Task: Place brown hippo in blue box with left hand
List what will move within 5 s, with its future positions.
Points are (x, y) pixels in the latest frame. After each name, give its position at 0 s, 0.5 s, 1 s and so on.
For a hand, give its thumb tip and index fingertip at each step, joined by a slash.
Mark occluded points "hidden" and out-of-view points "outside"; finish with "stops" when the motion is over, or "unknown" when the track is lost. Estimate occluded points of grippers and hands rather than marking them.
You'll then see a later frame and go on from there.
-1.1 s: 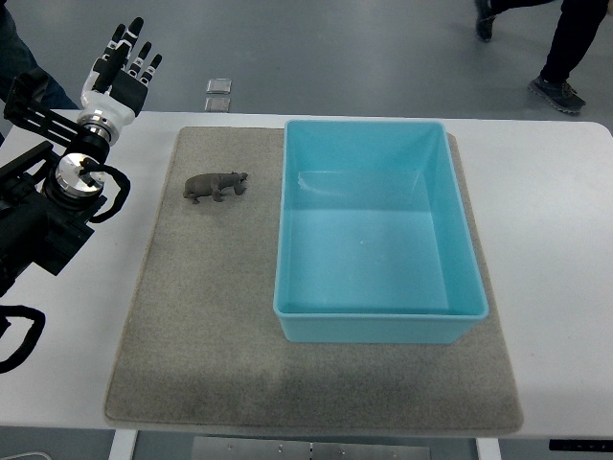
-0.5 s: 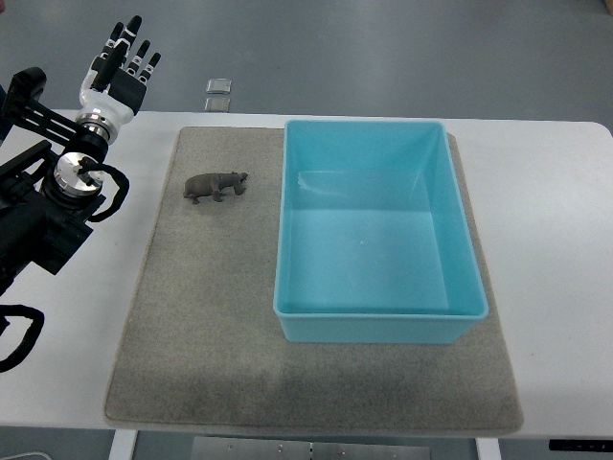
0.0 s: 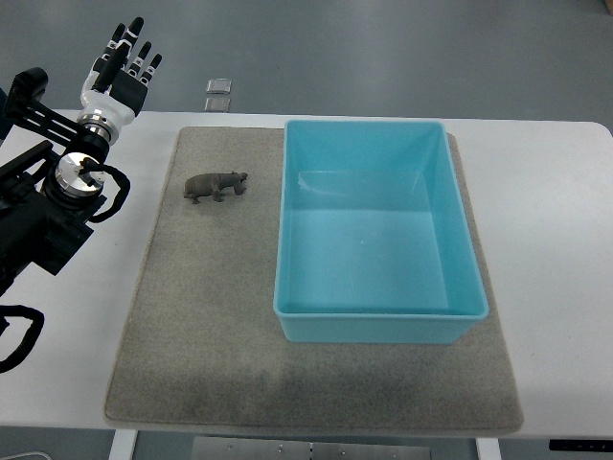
brown toy hippo: (216, 186) (216, 186) (216, 186) (216, 186) (216, 186) (216, 186) (216, 186) (216, 186) (216, 186) (219, 177) (252, 133)
left robot hand: (139, 19)/(122, 25) (146, 12)/(128, 16) (167, 35)/(152, 24) (207, 97)/(200, 55) (233, 153)/(236, 88) (215, 187)/(237, 122) (205, 206)/(238, 147) (212, 208)/(243, 153) (216, 206)/(242, 168) (221, 194)/(242, 165) (255, 155)/(276, 126)

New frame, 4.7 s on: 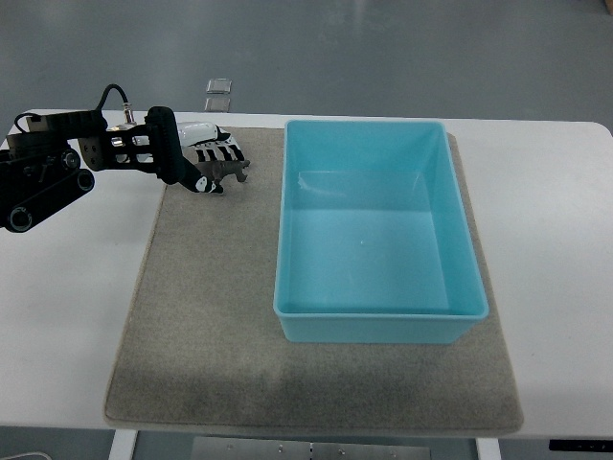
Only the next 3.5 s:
brown toy hippo: (220, 172) (270, 113) (308, 153) (347, 193) (384, 232) stops
left robot hand: (222, 190)/(243, 160) (272, 137)/(293, 108) (270, 127)/(289, 83) (269, 118)/(284, 59) (267, 108)/(279, 34) (245, 79)/(228, 21) (207, 42)/(174, 29) (190, 35)/(165, 41)

